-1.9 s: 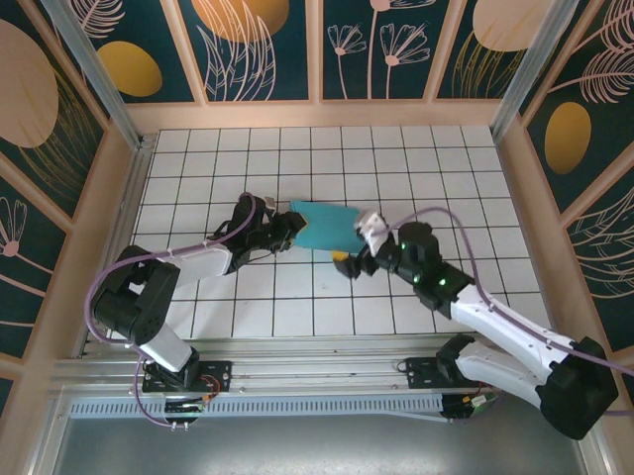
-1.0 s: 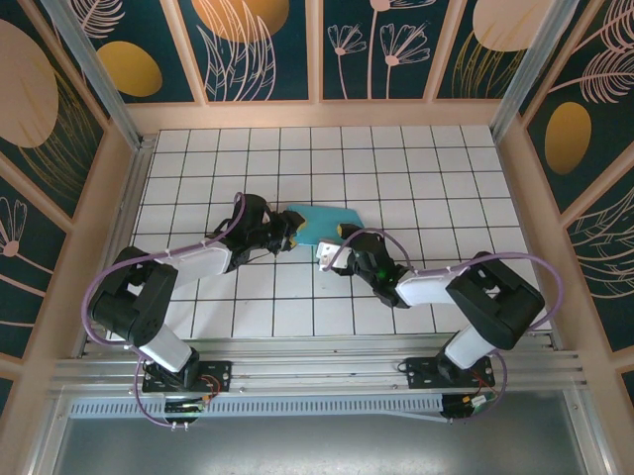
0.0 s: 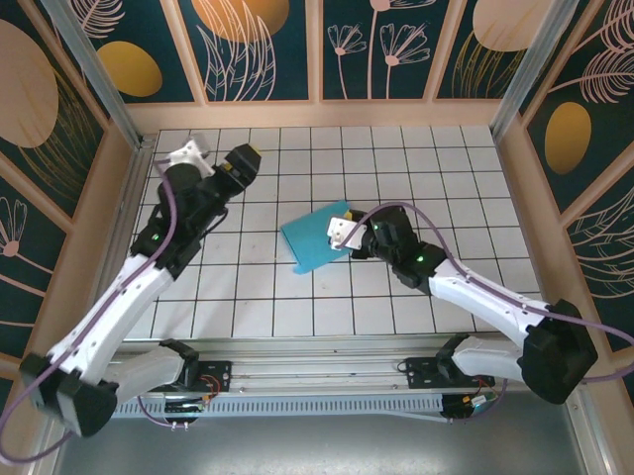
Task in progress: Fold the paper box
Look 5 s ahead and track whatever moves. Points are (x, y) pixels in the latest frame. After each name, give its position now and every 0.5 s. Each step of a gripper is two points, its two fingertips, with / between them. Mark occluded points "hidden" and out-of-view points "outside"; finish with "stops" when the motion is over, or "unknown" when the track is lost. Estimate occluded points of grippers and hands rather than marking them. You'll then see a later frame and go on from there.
blue paper box: (325, 237) (325, 237) (325, 237) (325, 237) (326, 237) (331, 227) (333, 223) (330, 217) (328, 211) (325, 206) (325, 204)
robot's left gripper: (238, 163)/(255, 148) (235, 207)/(256, 195) (271, 246)/(288, 233) (274, 246)/(291, 232) (275, 247)/(291, 233) (288, 244)/(304, 229) (298, 240)/(310, 224) (308, 225)/(311, 219) (303, 219)/(305, 212) (301, 214)/(303, 206) (298, 214)/(301, 205)
robot's right gripper: (343, 229)/(347, 218) (344, 244)/(352, 220) (355, 207)/(372, 206) (352, 213)/(361, 216) (353, 218)/(356, 219) (361, 215)/(363, 216) (365, 214)/(366, 215) (365, 214)/(367, 215) (352, 190)/(369, 183) (331, 243)/(343, 207) (332, 228)/(335, 210)

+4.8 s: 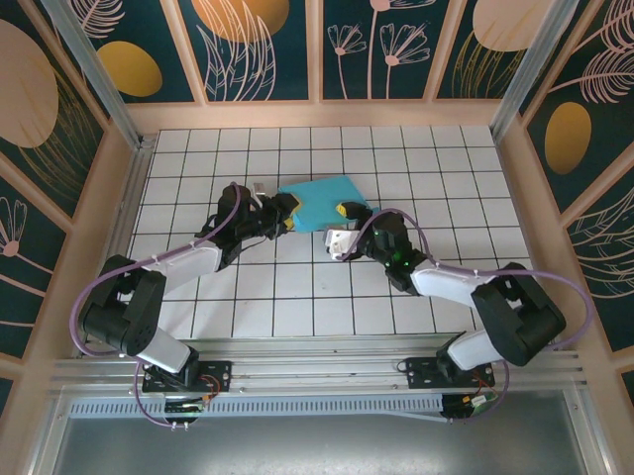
blue paper box: (324, 204) (326, 205) (325, 203) (336, 205) (337, 223) (336, 241) stops
robot's left gripper: (299, 212)/(301, 204) (298, 214)/(300, 204) (287, 208)/(292, 187) (229, 159)/(255, 155) (240, 176)/(267, 189) (241, 185)/(269, 196) (242, 185)/(270, 196) (252, 198)/(271, 202) (269, 221)/(286, 227) (281, 227)/(295, 236) (288, 229)/(299, 237)
robot's right gripper: (332, 237)/(338, 209) (332, 219)/(335, 207) (336, 217)/(338, 208) (351, 208)/(352, 199) (347, 238)/(347, 229) (337, 244)/(336, 231) (333, 246)/(331, 224) (376, 189)/(389, 180) (376, 218)/(389, 214) (372, 224)/(382, 217) (372, 226)/(380, 220)

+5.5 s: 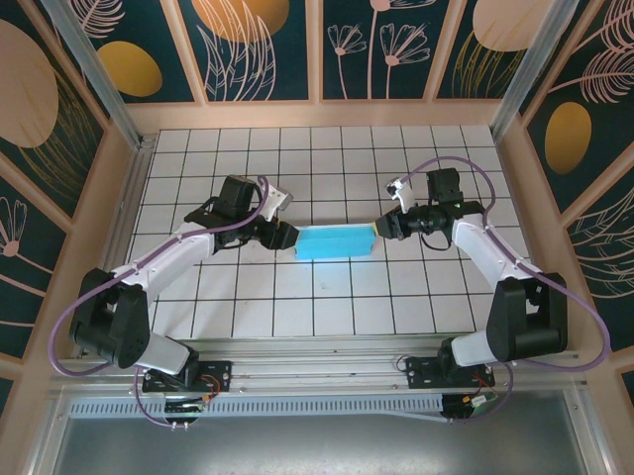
robot's left gripper: (286, 228)/(298, 235) (285, 222)/(298, 230) (289, 226)/(297, 229) (284, 221)/(292, 224) (274, 217)/(290, 223) (277, 212)/(291, 220) (280, 214)/(290, 219) (285, 217)/(287, 218) (287, 218)/(287, 218) (287, 220)/(287, 220) (288, 223)/(288, 223)
robot's right gripper: (373, 226)/(378, 222) (371, 224)/(375, 221) (371, 220)/(373, 219) (370, 219)/(372, 218) (366, 220)/(368, 219) stops

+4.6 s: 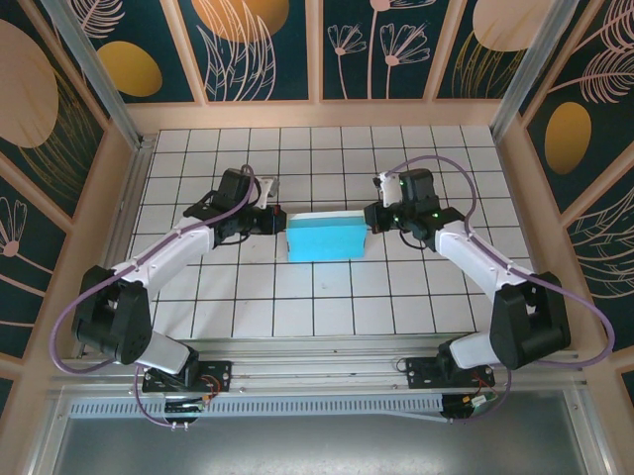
blue paper box: (326, 237) (328, 238) (329, 240) (330, 242) (335, 242) (337, 238) (338, 237) (339, 236) (341, 232) stops
robot's left gripper: (286, 221)/(286, 221) (288, 223)/(288, 223) (289, 224)/(289, 224) (289, 230)/(289, 230) (293, 232)/(293, 232) (294, 232)/(294, 232) (296, 231)/(296, 231) (297, 231)/(297, 231) (301, 222)/(301, 222) stops
robot's right gripper: (364, 214)/(365, 214) (365, 215)/(366, 215) (365, 215)/(366, 215) (366, 215)/(366, 215) (365, 218)/(378, 218) (381, 218)/(396, 216) (378, 220)/(388, 216) (377, 212)/(386, 207) (377, 212)/(383, 208) (381, 210)/(386, 207) (382, 210)/(385, 208)

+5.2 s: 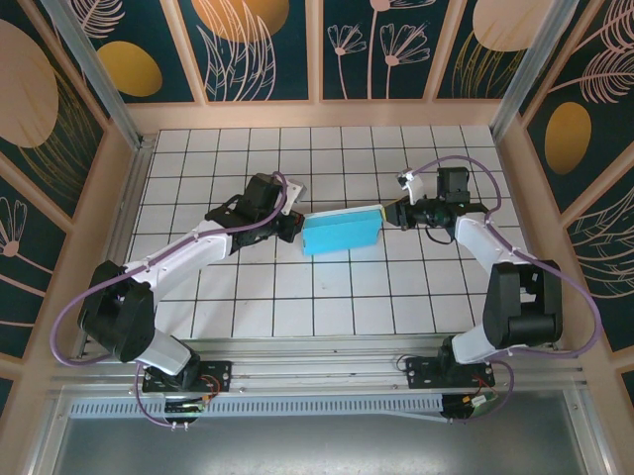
robot's right gripper: (382, 211)/(385, 209) (384, 210)/(384, 209) (384, 208)/(384, 208) (380, 210)/(381, 210) (376, 211)/(376, 211) (372, 212)/(373, 212) (371, 211)/(371, 211) (370, 211)/(370, 211) (371, 215)/(371, 215) stops

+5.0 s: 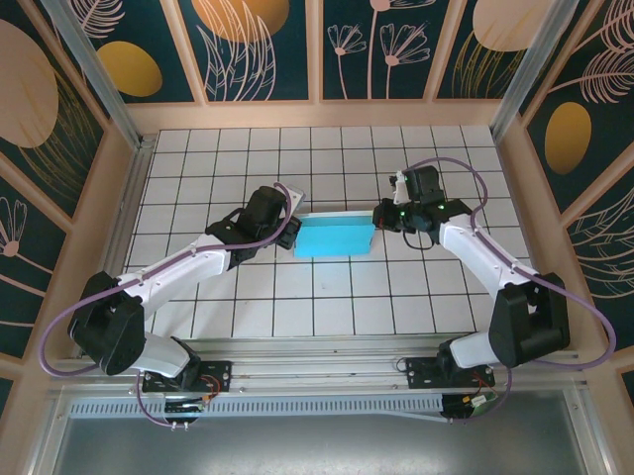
robot's left gripper: (294, 220)/(294, 220) (292, 222)/(292, 222) (295, 219)/(295, 219) (294, 218)/(302, 222) (290, 216)/(301, 219) (272, 199)/(285, 202) (282, 203)/(292, 207) (286, 206)/(292, 209) (291, 208)/(293, 208) (296, 206)/(296, 206) (297, 204)/(297, 204)

